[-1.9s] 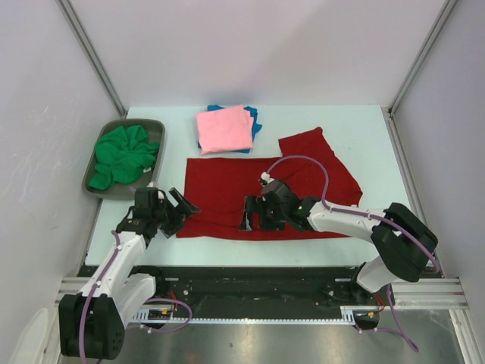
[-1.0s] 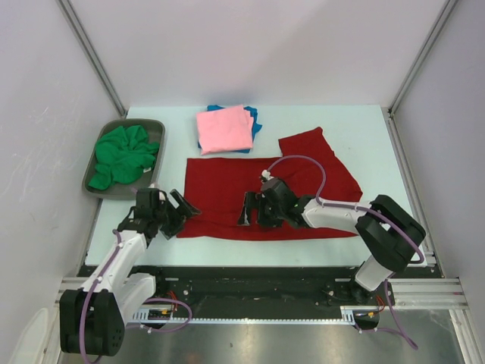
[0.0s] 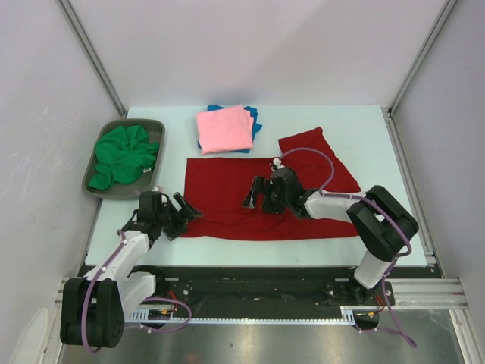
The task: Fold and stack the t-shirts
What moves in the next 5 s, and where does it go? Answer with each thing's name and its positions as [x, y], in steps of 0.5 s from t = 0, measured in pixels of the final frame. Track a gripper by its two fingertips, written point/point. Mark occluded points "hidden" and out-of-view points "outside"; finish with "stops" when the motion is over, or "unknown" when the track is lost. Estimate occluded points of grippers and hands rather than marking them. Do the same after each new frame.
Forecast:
robot's left gripper: [186, 229]/[201, 214] [186, 229]/[201, 214] [186, 229]/[200, 215] [186, 230]/[201, 215] [186, 230]/[201, 215] [186, 230]/[201, 215] [186, 230]/[201, 215] [183, 230]/[199, 215] [183, 233]/[198, 217] [196, 251]/[208, 231] [198, 239]/[206, 224]
robot's right gripper: [243, 204]/[263, 208] [249, 179]/[269, 183] [249, 206]/[271, 207] [245, 223]/[267, 224] [242, 216]/[263, 217] [244, 202]/[263, 207] [253, 192]/[272, 197] [275, 180]/[298, 184] [320, 219]/[340, 233] [320, 225]/[337, 242] [319, 224]/[336, 240]

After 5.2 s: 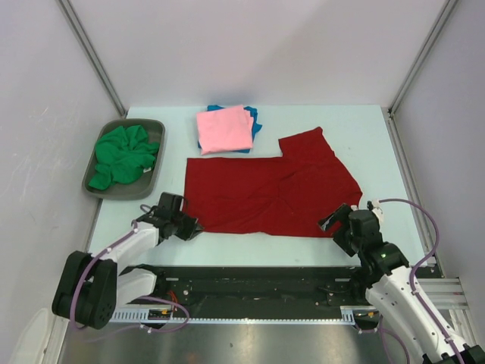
red t-shirt: [274, 192] [272, 193] [271, 193] [270, 194] [268, 197] [269, 204] [269, 209] stops
robot's left gripper: [201, 230]/[201, 229] [194, 227]/[194, 227] [193, 230]/[193, 230] [193, 231]/[193, 231] [192, 236]/[192, 236] [190, 246]/[190, 246] [188, 254]/[198, 236] [184, 221]/[201, 202] [179, 166]/[199, 154] [179, 174]/[193, 170] [174, 172]/[189, 169]
robot's right gripper: [319, 223]/[337, 239] [323, 226]/[340, 244] [324, 231]/[336, 245] [328, 228]/[335, 236] [332, 231]/[332, 231] [336, 244]/[336, 244] [327, 235]/[345, 253] [300, 186]/[324, 196] [300, 171]/[324, 177] [304, 164]/[328, 171] [302, 163]/[325, 171]

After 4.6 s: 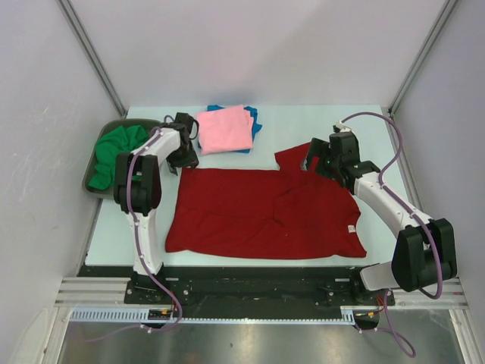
robot's left gripper: [177, 174]/[191, 170] [174, 172]/[189, 168] [180, 170]/[190, 168] [188, 168]/[190, 168] [190, 168]/[190, 168] [192, 170]/[192, 170] [192, 170]/[192, 170] [190, 170]/[190, 170] [187, 171]/[187, 171] [178, 164]/[178, 164] [175, 187]/[175, 187]
robot's right gripper: [303, 164]/[326, 171] [302, 163]/[325, 171] [302, 164]/[324, 171] [303, 163]/[326, 170] [308, 160]/[331, 168] [311, 147]/[330, 156] [304, 139]/[323, 147] [306, 140]/[321, 146] [318, 145]/[318, 145] [328, 153]/[328, 153] [339, 155]/[339, 155]

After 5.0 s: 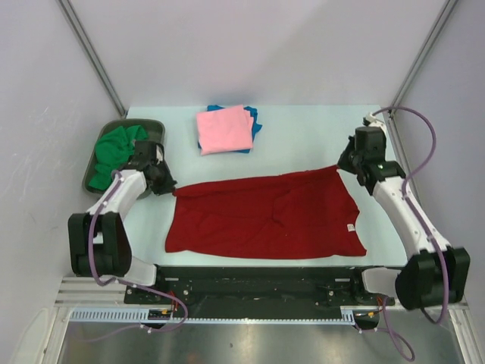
red t-shirt: [268, 217] [266, 224] [265, 227] [265, 227] [265, 227] [265, 227] [265, 227] [266, 221] [271, 202] [277, 185] [277, 183]
robot's left gripper: [174, 189]/[174, 189] [171, 194]/[171, 194] [169, 223]/[189, 209] [172, 211]/[191, 197] [176, 205]/[195, 191] [177, 204]/[195, 190] [179, 203]/[198, 189] [180, 203]/[198, 189] [180, 199]/[198, 185] [179, 197]/[198, 183] [185, 214]/[203, 201]
robot's right gripper: [342, 160]/[342, 160] [345, 201]/[345, 201] [341, 224]/[364, 240] [326, 205]/[350, 219] [330, 192]/[351, 208] [321, 194]/[340, 209] [332, 205]/[337, 207] [336, 202]/[336, 202] [323, 145]/[323, 145] [303, 122]/[323, 130] [312, 112]/[336, 123]

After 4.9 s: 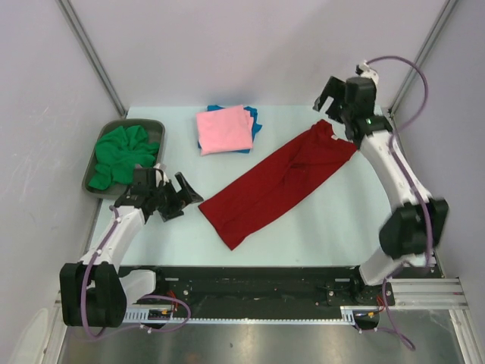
red t-shirt: [277, 183] [277, 183] [277, 183] [277, 183] [278, 184] [285, 190] [293, 198] [293, 198] [293, 198] [293, 198] [289, 199]
robot's left gripper: [184, 212]/[202, 199] [186, 212]/[204, 199] [185, 214]/[203, 202] [185, 215]/[203, 203] [185, 217]/[203, 205] [186, 217]/[204, 205] [197, 219]/[215, 209] [206, 213]/[225, 204] stops
robot's right gripper: [317, 102]/[340, 113] [267, 214]/[289, 221] [248, 235]/[269, 243] [224, 229]/[240, 238] [232, 240]/[232, 240] [263, 259]/[263, 259] [275, 265]/[300, 267] [306, 179]/[328, 193] [346, 172]/[363, 191] [341, 154]/[354, 172] [321, 141]/[327, 149]

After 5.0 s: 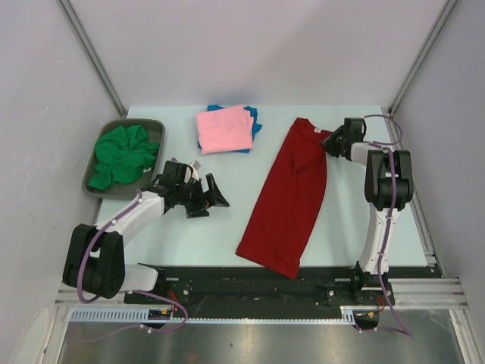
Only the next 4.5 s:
robot's right gripper: [320, 143]/[323, 147] [294, 127]/[303, 135] [308, 133]/[330, 139] [267, 137]/[290, 130] [274, 149]/[291, 137] [279, 151]/[295, 139] [275, 154]/[291, 142] [283, 152]/[296, 142] [299, 158]/[314, 150] [311, 167]/[331, 168]

